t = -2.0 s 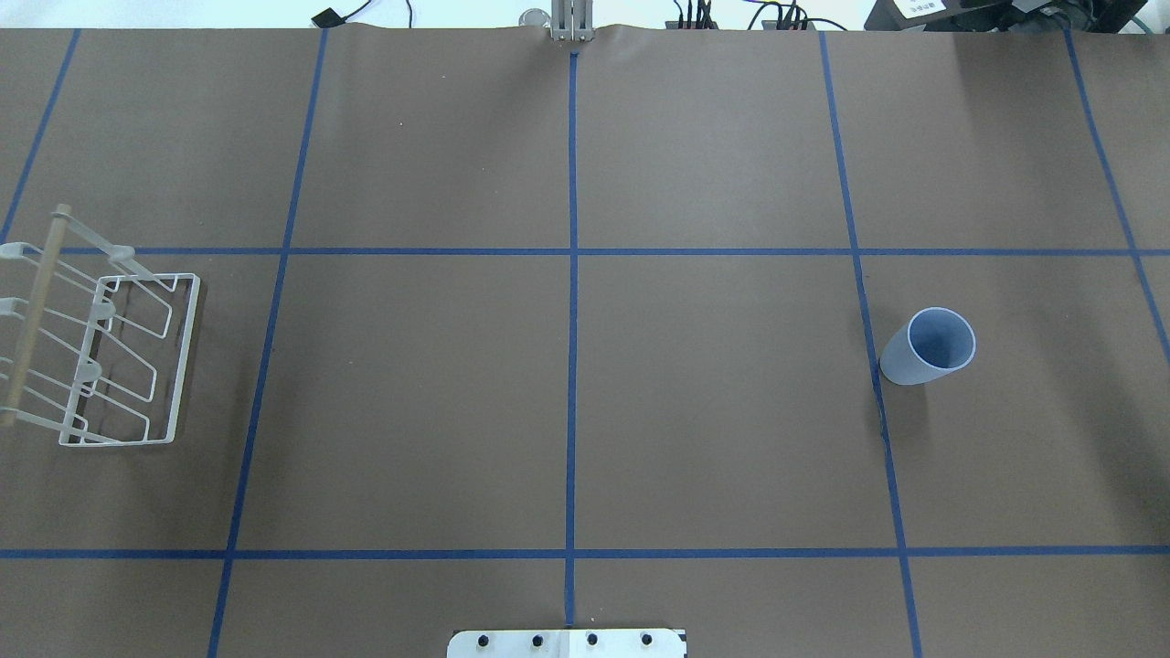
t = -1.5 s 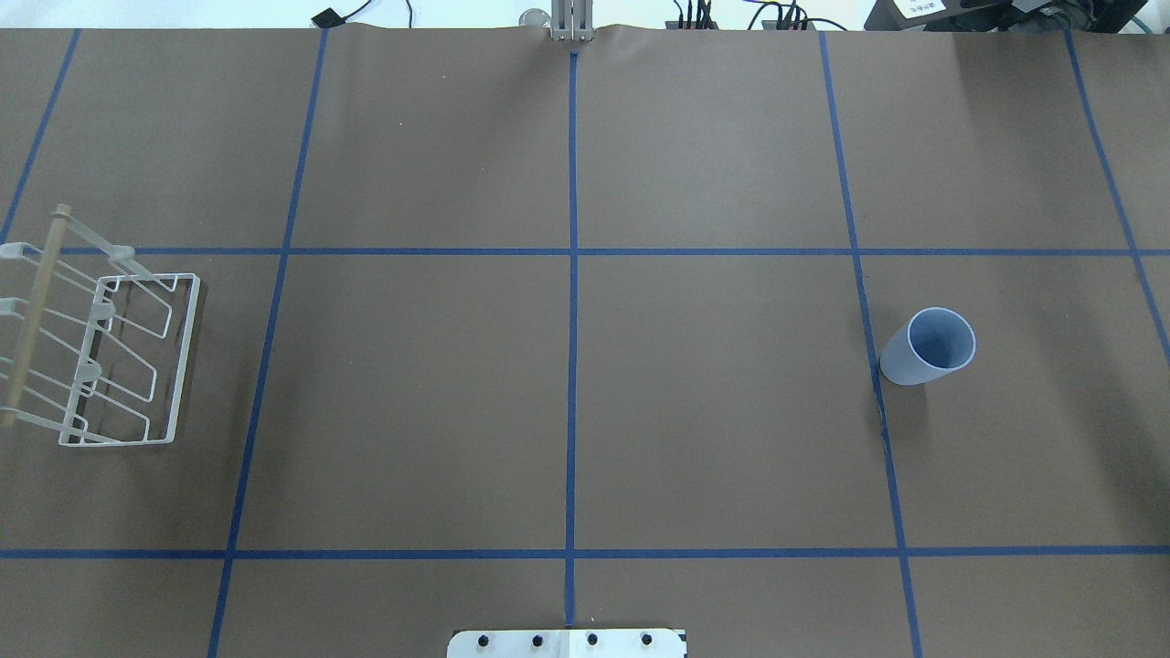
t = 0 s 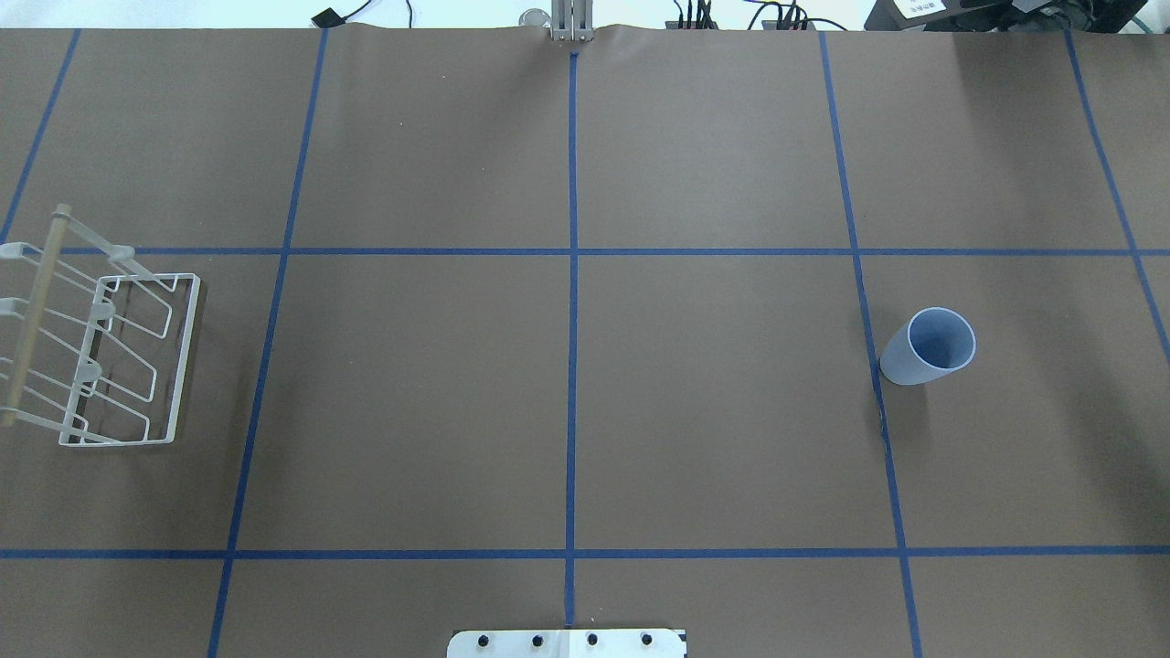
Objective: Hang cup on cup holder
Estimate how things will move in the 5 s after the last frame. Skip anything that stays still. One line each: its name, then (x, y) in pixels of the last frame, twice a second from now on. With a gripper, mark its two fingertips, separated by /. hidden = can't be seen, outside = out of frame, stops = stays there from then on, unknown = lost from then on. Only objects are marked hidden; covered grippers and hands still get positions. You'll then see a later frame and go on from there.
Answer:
light blue cup: (929, 345) (929, 345) (929, 345) (929, 345) (929, 345) (929, 344) (931, 325) (885, 285) (803, 249) (724, 273) (670, 299)
robot's left gripper: outside outside outside outside outside outside outside outside outside/(44, 210) (177, 204)/(234, 191) (312, 248)/(366, 217)
robot's right gripper: outside (1085, 284)/(1148, 278) (978, 319)/(1039, 314) (957, 341)/(1018, 333) (939, 355)/(996, 346) (946, 351)/(963, 348) (957, 324)/(960, 324) (912, 283)/(915, 283) (833, 258)/(836, 259) (755, 284)/(758, 285) (700, 313)/(703, 314)

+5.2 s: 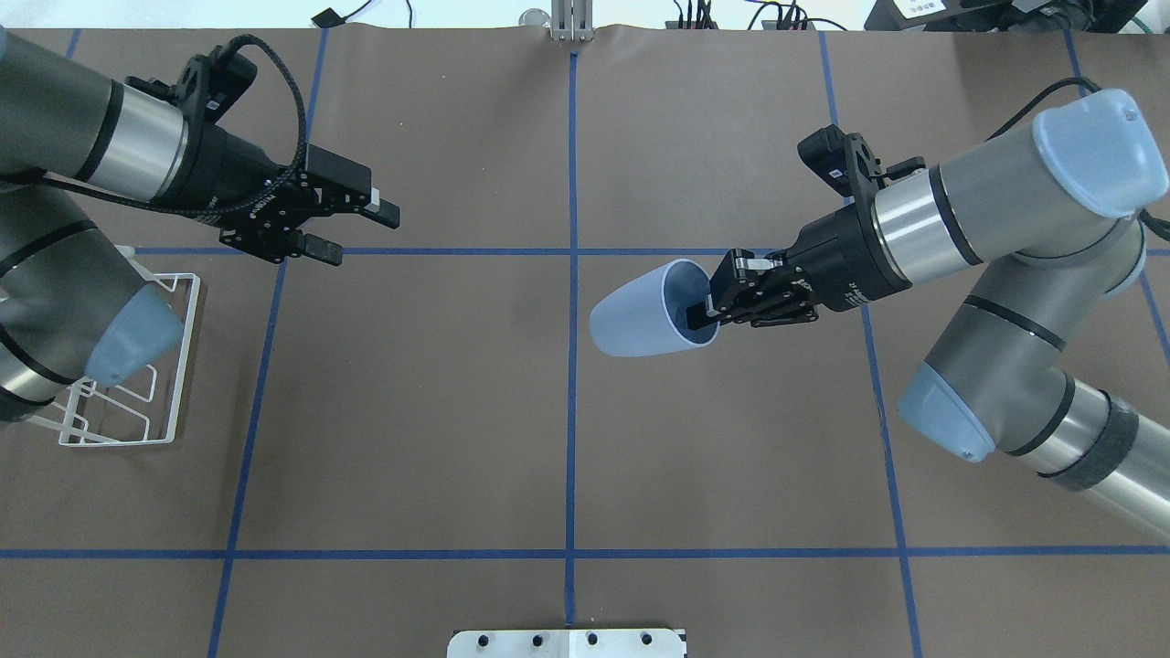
light blue cup: (654, 309) (632, 281) (611, 252) (595, 233) (574, 274) (551, 287) (536, 277) (522, 280) (513, 282) (508, 283) (497, 270)
robot's left gripper: (340, 255)/(392, 222) (409, 262)/(445, 211) (453, 272)/(467, 199) (456, 276)/(458, 187) (460, 269)/(452, 168) (463, 288)/(454, 183) (461, 303)/(450, 198) (468, 319)/(459, 214) (473, 326)/(465, 224) (481, 321)/(476, 242) (477, 321)/(470, 241)
robot's right gripper: (690, 322)/(693, 323) (664, 310)/(666, 312) (642, 269)/(643, 273) (631, 267)/(631, 272) (608, 326)/(609, 330) (587, 322)/(587, 326) (568, 310)/(568, 315) (553, 316)/(554, 320) (550, 317)/(550, 321) (544, 310)/(546, 326) (613, 272)/(609, 341)

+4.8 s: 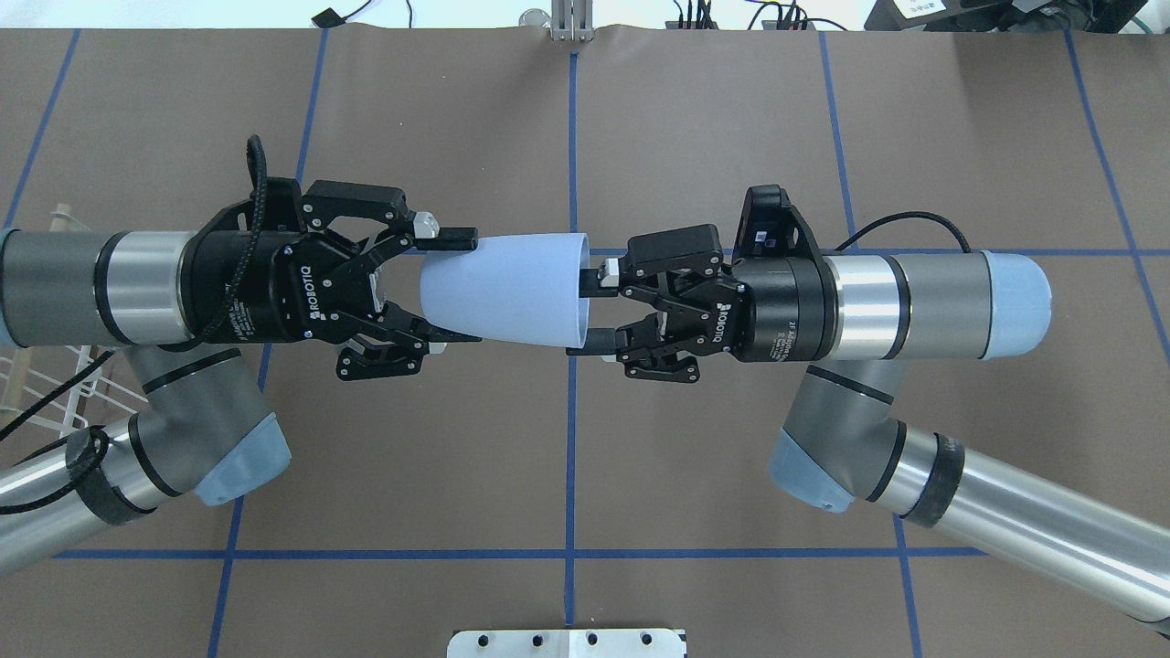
light blue cup: (508, 289) (483, 247) (409, 138) (283, 90) (185, 103) (93, 118) (69, 154) (45, 190) (56, 200) (76, 210) (96, 228)
robot's left gripper: (479, 322)/(473, 243) (460, 295)/(451, 213) (359, 153)/(342, 69) (239, 113)/(245, 58) (94, 66)/(123, 34) (42, 115)/(87, 103) (33, 170)/(91, 162) outside/(41, 181) (0, 170)/(71, 179) (28, 184)/(95, 192) (57, 203)/(121, 212)
robot's right gripper: (564, 289)/(566, 338) (679, 239)/(667, 314) (789, 195)/(780, 239) (871, 163)/(887, 180) (959, 152)/(995, 153) (1037, 149)/(1087, 132) (1094, 154)/(1151, 131) (1126, 160)/outside (1142, 192)/outside (1135, 193)/outside (1129, 196)/outside

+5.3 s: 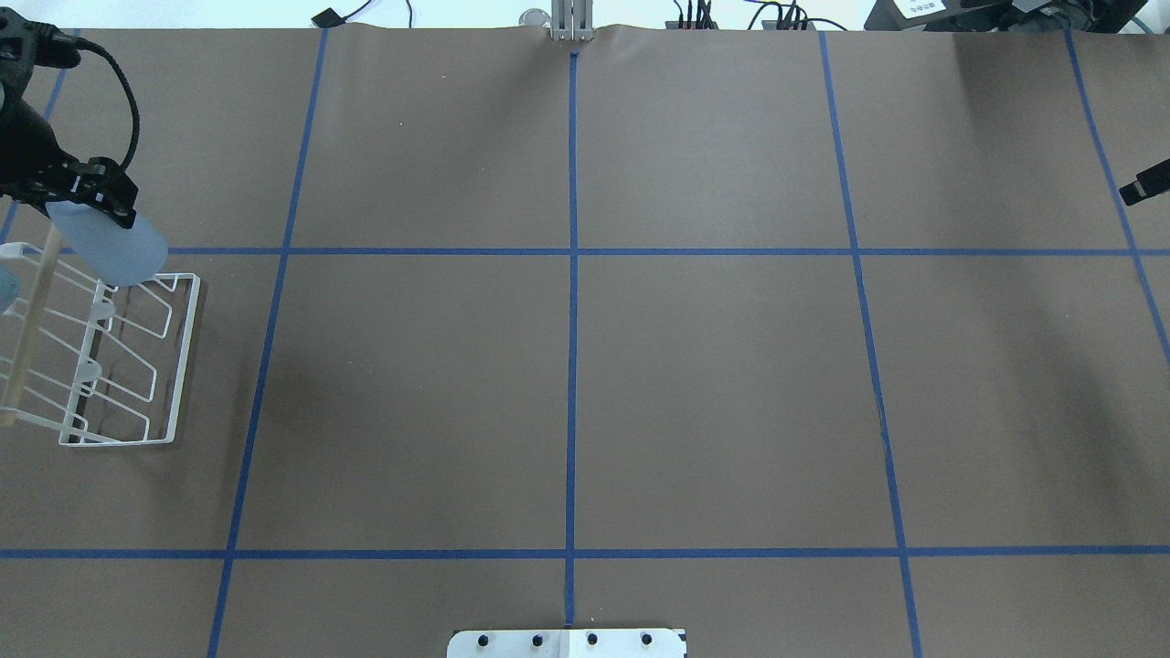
light blue cup: (110, 241) (113, 248) (122, 255) (143, 266) (159, 274) stops
robot's left gripper: (65, 214)/(128, 222) (75, 223)/(135, 231) (78, 227)/(139, 236) (78, 228)/(154, 238) outside/(42, 212) outside outside outside outside outside outside
robot's right gripper: (1126, 198)/outside (1124, 199)/outside (1124, 199)/outside (1122, 197)/outside (1116, 197)/outside (1112, 194)/outside (1125, 200)/outside (1164, 228)/outside outside outside outside

